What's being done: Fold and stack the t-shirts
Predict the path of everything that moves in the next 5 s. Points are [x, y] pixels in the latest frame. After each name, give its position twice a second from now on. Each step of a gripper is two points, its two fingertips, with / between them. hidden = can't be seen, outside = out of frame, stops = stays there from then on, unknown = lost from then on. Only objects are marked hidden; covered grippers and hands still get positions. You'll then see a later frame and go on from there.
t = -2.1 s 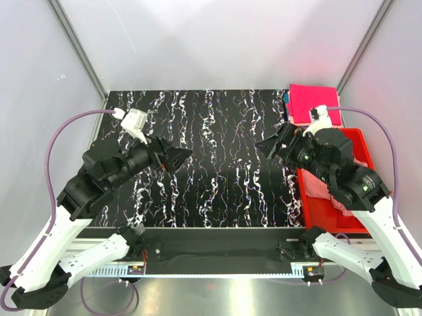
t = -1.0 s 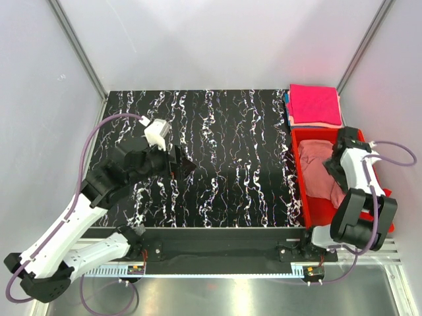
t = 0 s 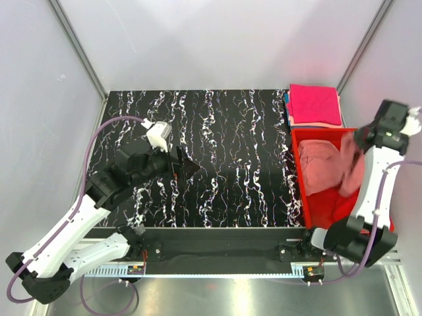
salmon pink t-shirt: [331, 165] [283, 134] [249, 157] [245, 172] [245, 172] [248, 165] [261, 154] [270, 174] [270, 175] [264, 173] [242, 159]
robot's left gripper: [180, 161]/[199, 167] [165, 152]/[187, 152] [161, 175]/[183, 173] [178, 169]/[197, 163] [192, 162]/[208, 156] [200, 141]/[200, 141] [161, 113]/[174, 110] [205, 156]/[220, 155] [226, 161]/[239, 162] [226, 161]/[226, 161] [154, 107]/[154, 107]
robot's right gripper: [358, 139]/[358, 139] [311, 56]/[311, 56] [252, 184]/[252, 184] [257, 177]/[270, 183] [246, 186]/[259, 188] [256, 160]/[256, 160] [288, 131]/[288, 131] [285, 185]/[285, 185] [287, 189]/[287, 189] [287, 180]/[287, 180] [319, 136]/[319, 136]

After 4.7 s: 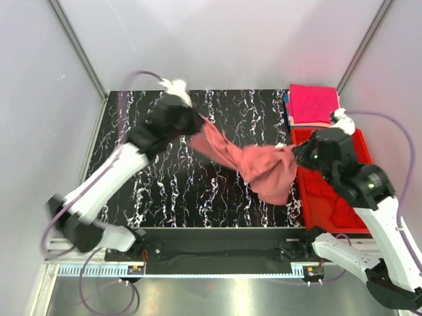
salmon pink t-shirt: [254, 163] [231, 156] [218, 160] [208, 137] [211, 145] [208, 187] [197, 166] [195, 164] stops
robot's left gripper: [204, 122]/[204, 122] [150, 126]/[150, 126] [146, 144]/[146, 144] [140, 121]/[140, 121] [120, 124]/[120, 124] [133, 151]/[133, 151] [136, 131]/[137, 131] [116, 137]/[133, 126] [118, 171]/[133, 157] [117, 172]/[132, 157] [119, 184]/[131, 169]
robot's right gripper: [295, 150]/[295, 150] [313, 142]/[313, 142] [254, 130]/[254, 130] [245, 108]/[245, 108] [277, 130]/[277, 130] [262, 140]/[262, 140] [233, 121]/[236, 122] [262, 147]/[271, 152] [262, 179]/[269, 185] [262, 182]/[262, 182] [263, 176]/[263, 176]

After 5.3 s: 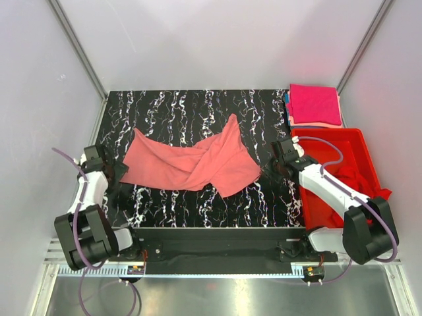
salmon pink t-shirt: [194, 164] [194, 164] [194, 164] [194, 164] [194, 163] [192, 154] [193, 148] [210, 170] [205, 125] [219, 90] [216, 110]
robot's left gripper: [116, 186]/[125, 172] [116, 180]/[120, 172] [116, 180]/[120, 172] [118, 183]/[123, 173] [120, 180]/[120, 180] [106, 124]/[106, 124] [71, 101]/[71, 101] [83, 95]/[83, 95] [114, 47]/[114, 47] [96, 54]/[96, 54] [126, 159]/[126, 159]
robot's right gripper: [262, 173]/[262, 173] [259, 170]/[259, 170] [258, 173]/[258, 173] [258, 173]/[258, 173] [258, 173]/[258, 173] [290, 117]/[290, 117] [357, 108]/[357, 108] [350, 101]/[350, 101] [297, 35]/[297, 35] [361, 46]/[361, 46] [295, 173]/[295, 173]

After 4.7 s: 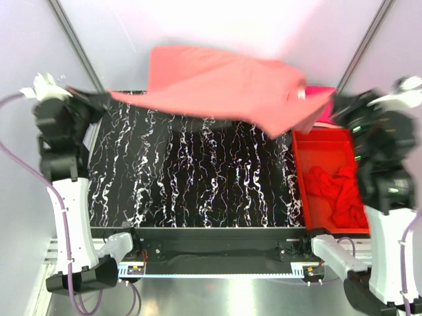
salmon pink t-shirt: [224, 87] [212, 121] [201, 156] [198, 151] [210, 176] [219, 192] [213, 133] [210, 72] [203, 126] [196, 172] [196, 169]
robot's left gripper: [109, 94]/[109, 94] [119, 167]/[119, 167] [115, 179]/[115, 179] [102, 117]/[102, 117] [64, 130]/[64, 130] [84, 104]/[84, 104] [107, 51]/[107, 51] [100, 64]/[100, 64] [113, 142]/[113, 142] [113, 178]/[113, 178] [103, 190]/[103, 190]
robot's right gripper: [332, 94]/[332, 94] [292, 189]/[292, 189] [287, 196]/[287, 196] [291, 118]/[291, 118] [374, 149]/[374, 149] [345, 95]/[345, 95] [290, 34]/[290, 34] [311, 39]/[311, 39] [290, 139]/[290, 139] [283, 177]/[283, 177] [280, 171]/[280, 171]

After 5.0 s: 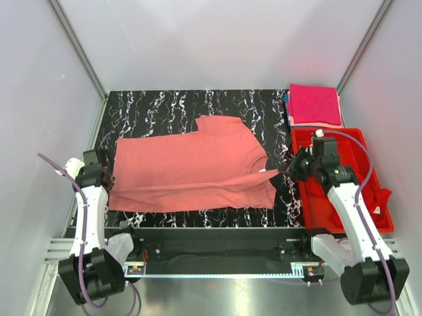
robot's left gripper: [103, 191]/[103, 191] [98, 189]/[98, 189] [101, 201]/[101, 201] [106, 212]/[106, 212] [104, 209]/[104, 209] [107, 197]/[107, 197] [110, 190]/[112, 187] [105, 187]/[114, 175] [112, 182]/[122, 170] [127, 176]/[137, 165] [138, 157]/[147, 148]
robot's right gripper: [280, 170]/[280, 170] [281, 165]/[281, 165] [296, 200]/[296, 200] [289, 198]/[289, 198] [278, 176]/[278, 176] [272, 168]/[272, 168] [274, 166]/[274, 166] [267, 160]/[267, 160] [263, 150]/[270, 152] [258, 181]/[261, 182] [267, 176]/[268, 177]

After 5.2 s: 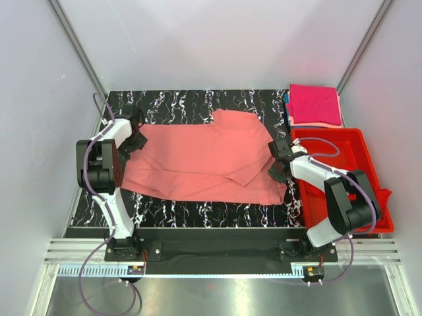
robot's left gripper: [129, 158]/[139, 149] [111, 164]/[119, 156] [121, 191]/[127, 184] [123, 189]/[127, 183] [121, 186]/[121, 186] [116, 199]/[122, 189] [115, 178]/[124, 167] [120, 176]/[130, 166] [121, 172]/[131, 162] [115, 180]/[124, 169] [114, 201]/[120, 192]
robot's right gripper: [274, 177]/[275, 178] [270, 158]/[272, 159] [257, 156]/[261, 158] [250, 174]/[257, 179] [245, 180]/[251, 186] [243, 179]/[247, 183] [242, 180]/[247, 186] [241, 175]/[241, 175] [229, 160]/[229, 160] [196, 149]/[202, 150] [160, 174]/[163, 173]

